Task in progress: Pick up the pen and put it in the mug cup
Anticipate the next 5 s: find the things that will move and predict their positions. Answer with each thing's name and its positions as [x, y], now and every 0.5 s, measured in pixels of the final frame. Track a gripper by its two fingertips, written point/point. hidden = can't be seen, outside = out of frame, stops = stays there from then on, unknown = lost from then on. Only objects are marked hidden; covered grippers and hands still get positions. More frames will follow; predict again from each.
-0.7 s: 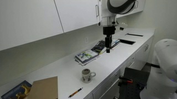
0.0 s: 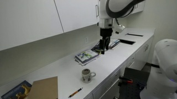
gripper: [106, 49]/[102, 54] [99, 61]/[91, 66] [96, 73]/[85, 76] [90, 78]/[79, 77] [84, 84]/[76, 79] [82, 92]/[75, 86] [79, 92]/[76, 89] [75, 91]/[75, 90] [75, 83]/[74, 83] [78, 77]/[77, 77] [81, 71]/[79, 71]

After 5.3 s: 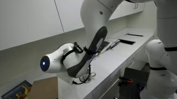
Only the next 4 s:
gripper: [80, 67]/[79, 66] [83, 65]/[82, 64] [85, 62]/[83, 62] [85, 62]/[84, 62] [86, 66]/[85, 65] [87, 67]/[84, 67] [87, 69]/[79, 67] [88, 68]/[80, 67] [89, 66]/[80, 66]

